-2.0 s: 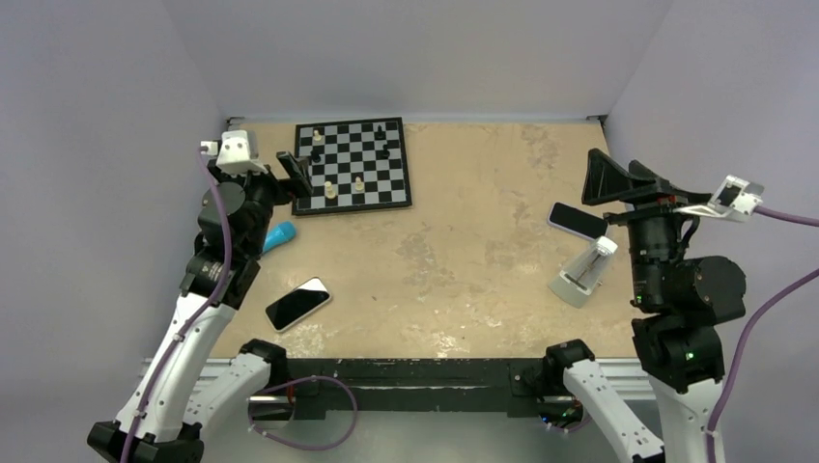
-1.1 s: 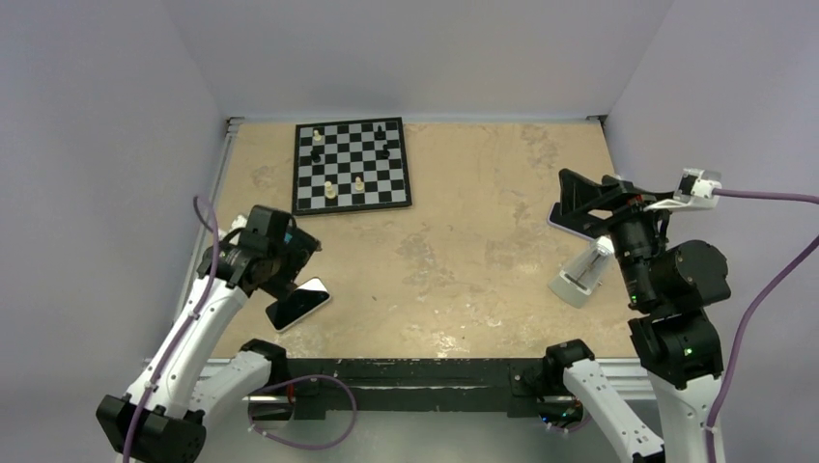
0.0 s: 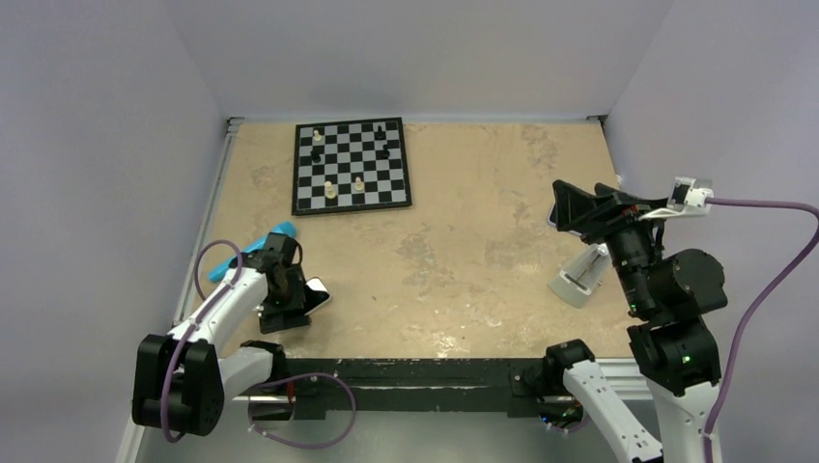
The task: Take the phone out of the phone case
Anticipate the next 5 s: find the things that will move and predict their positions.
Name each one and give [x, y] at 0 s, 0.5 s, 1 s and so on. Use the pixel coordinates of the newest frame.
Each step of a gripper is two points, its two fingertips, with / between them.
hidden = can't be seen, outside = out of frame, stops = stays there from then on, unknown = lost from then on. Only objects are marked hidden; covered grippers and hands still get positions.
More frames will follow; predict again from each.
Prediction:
black smartphone: [298, 304] [296, 304] [296, 302] [296, 302] [296, 302] [295, 301] [294, 300] [304, 291] [323, 277] [344, 266] [365, 258]
off-white phone case: [298, 304] [296, 304] [296, 302] [296, 302] [296, 302] [295, 301] [294, 300] [304, 291] [323, 277] [345, 266] [366, 258]
robot's left gripper: [308, 321]/[303, 285] [304, 317]/[296, 282] [296, 304]/[291, 271] [303, 307]/[303, 276] [305, 315]/[305, 285] [308, 316]/[306, 285] [309, 314]/[305, 285] [304, 307]/[311, 277] [327, 295]/[343, 268] [353, 284]/[361, 254] [363, 270]/[369, 239]
robot's right gripper: [557, 178]/[596, 181] [555, 178]/[594, 182] [555, 178]/[594, 181] [552, 178]/[590, 181] [552, 178]/[590, 181] [551, 179]/[588, 181] [552, 180]/[588, 181] [531, 178]/[566, 178] [443, 234]/[470, 229] [385, 275]/[409, 268] [379, 267]/[408, 255]

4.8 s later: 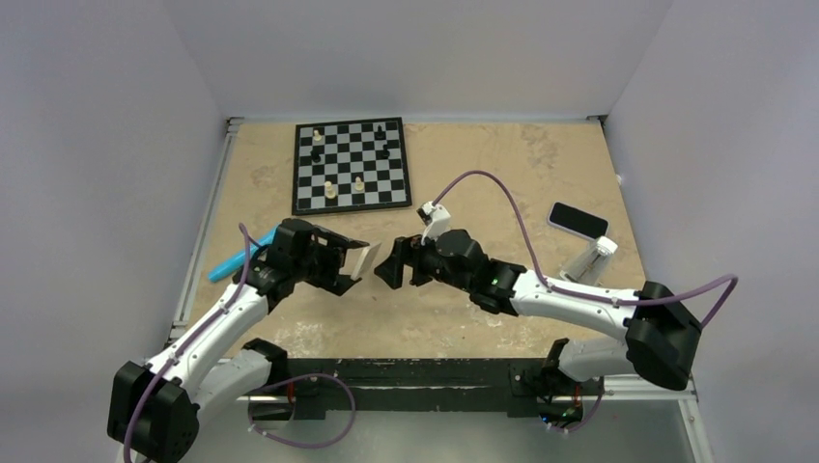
black smartphone: [360, 261] [375, 264] [389, 272] [387, 268] [392, 272] [419, 243] [420, 233] hidden hidden [404, 217] [402, 201]
off-white phone case: [361, 261] [376, 264] [389, 272] [387, 268] [392, 272] [419, 243] [420, 233] hidden hidden [404, 217] [402, 201]
robot's left gripper: [360, 276]/[366, 245] [364, 271]/[376, 243] [373, 259]/[373, 259] [361, 263]/[362, 260] [322, 257]/[349, 245] [379, 229]/[404, 245] [396, 219]/[416, 250] [403, 223]/[408, 232] [397, 220]/[400, 224] [399, 218]/[402, 220] [402, 200]/[403, 202]
robot's right gripper: [376, 269]/[403, 259] [391, 260]/[415, 234] [383, 278]/[386, 247] [369, 273]/[371, 257] [380, 254]/[382, 252] [423, 221]/[425, 222] [423, 215]/[425, 218] [412, 218]/[414, 220] [404, 202]/[419, 220] [442, 191]/[460, 194] [415, 240]/[419, 233]

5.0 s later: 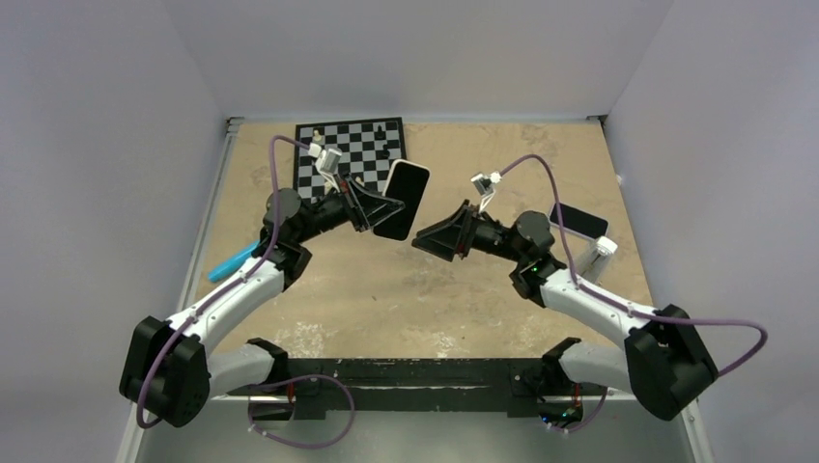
black smartphone: [402, 200] [404, 200] [403, 211] [404, 230] [401, 236] [400, 239] [401, 241] [401, 244] [386, 251] [366, 250] [365, 240]
off-white phone case: [402, 200] [404, 200] [403, 211] [404, 230] [401, 236] [400, 239] [401, 241] [401, 244] [386, 251] [366, 250] [365, 238]
robot's left gripper: [402, 200]/[403, 202] [404, 200]/[405, 202] [404, 199]/[408, 205] [410, 207]/[411, 212] [409, 212]/[410, 214] [409, 216]/[410, 218] [412, 218]/[412, 220] [412, 218]/[412, 219] [403, 225]/[402, 225] [383, 220]/[381, 220] [372, 204]/[371, 203]
robot's right gripper: [412, 241]/[416, 234] [397, 232]/[398, 227] [396, 240]/[397, 239] [403, 261]/[403, 260] [405, 261]/[408, 253] [410, 276]/[411, 270] [411, 279]/[411, 273] [413, 280]/[412, 275] [398, 292]/[396, 288] [380, 285]/[379, 279] [386, 262]/[389, 257]

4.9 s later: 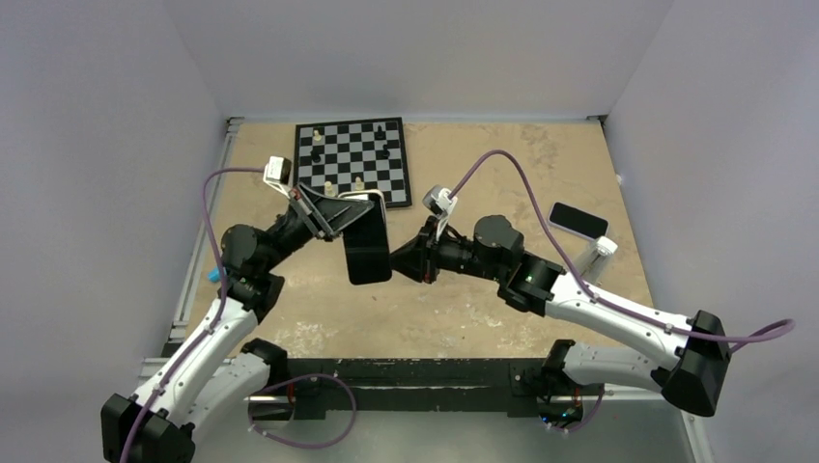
black smartphone: [366, 239] [360, 245] [356, 246] [356, 247] [361, 254] [368, 245] [376, 242] [379, 247] [382, 246] [384, 247] [374, 239]
off-white phone case: [366, 237] [360, 244] [356, 246] [356, 246] [361, 253] [368, 245] [376, 242] [379, 247] [382, 246] [384, 247] [373, 237]
robot's left gripper: [374, 203]/[373, 202] [354, 213]/[354, 212] [348, 214]/[348, 213] [352, 213]/[352, 212] [362, 221]/[362, 221] [382, 244]/[377, 250] [378, 265]/[373, 280] [377, 275]/[374, 285] [377, 275]/[375, 283] [379, 275]/[377, 283] [376, 258]/[377, 259]
robot's right gripper: [385, 259]/[388, 255] [406, 284]/[408, 278] [389, 280]/[390, 278] [380, 272]/[380, 270] [377, 276]/[377, 276] [388, 269]/[388, 269] [396, 266]/[395, 266] [399, 271]/[399, 271] [402, 271]/[401, 271] [404, 273]/[404, 273] [393, 266]/[393, 266]

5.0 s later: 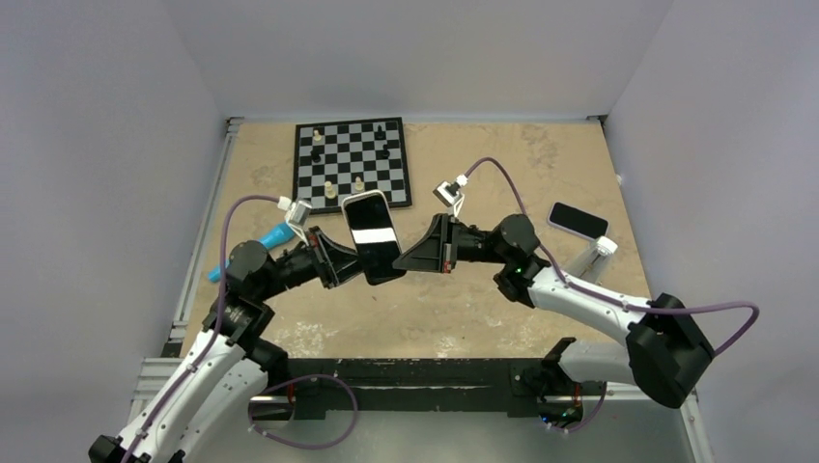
black smartphone: [374, 238] [398, 241] [372, 303] [350, 331] [341, 335] stops
off-white phone case: [372, 237] [288, 172] [240, 159] [232, 158] [233, 157] [238, 156] [258, 150] [391, 171] [466, 253] [498, 307] [503, 310]
robot's left gripper: [373, 255]/[374, 256] [285, 200]/[289, 199] [254, 182]/[259, 180] [249, 184]/[253, 182] [251, 184]/[255, 183] [254, 183]/[258, 182] [272, 179]/[276, 177] [390, 186]/[392, 187] [467, 285]/[468, 284] [499, 326]/[502, 326] [493, 327]/[507, 324]
robot's right gripper: [392, 265]/[392, 265] [420, 253]/[421, 253] [398, 310]/[398, 310] [370, 326]/[370, 325] [364, 329]/[364, 329] [366, 325]/[367, 322] [384, 264]/[398, 249] [435, 215]/[455, 209] [497, 206]/[520, 205] [514, 220]/[536, 219] [507, 228]/[529, 227]

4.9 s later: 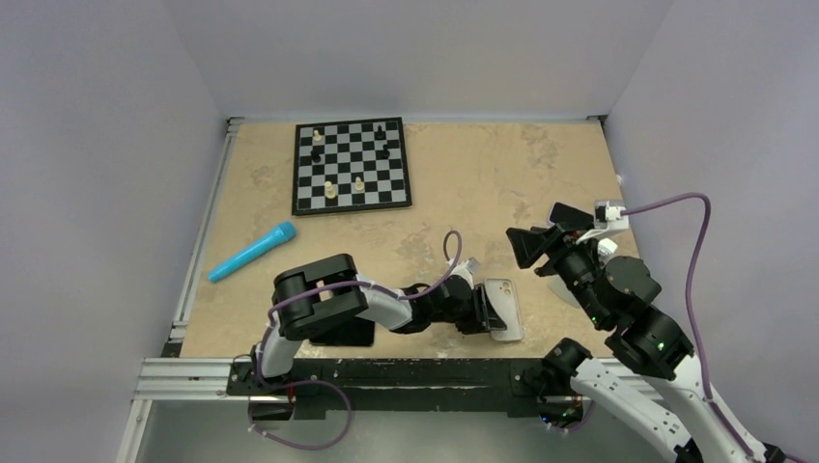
phone with lavender rim: [577, 221] [577, 221] [577, 221] [577, 221] [577, 221] [577, 221] [577, 221] [577, 221] [552, 224] [532, 226] [527, 226]
robot's left gripper: [495, 328]/[506, 326] [460, 326]/[493, 320] [326, 210]/[367, 210] [313, 148]/[366, 162] [312, 161]/[361, 177] [308, 159]/[357, 174] [312, 159]/[360, 175] stops
robot's right gripper: [508, 227]/[530, 226] [500, 228]/[523, 227] [481, 234]/[507, 233] [453, 200]/[488, 201] [546, 148]/[573, 170] [568, 150]/[591, 178] [582, 194]/[607, 217] [587, 211]/[611, 235] [570, 204]/[594, 227] [538, 194]/[565, 213] [507, 180]/[537, 199]

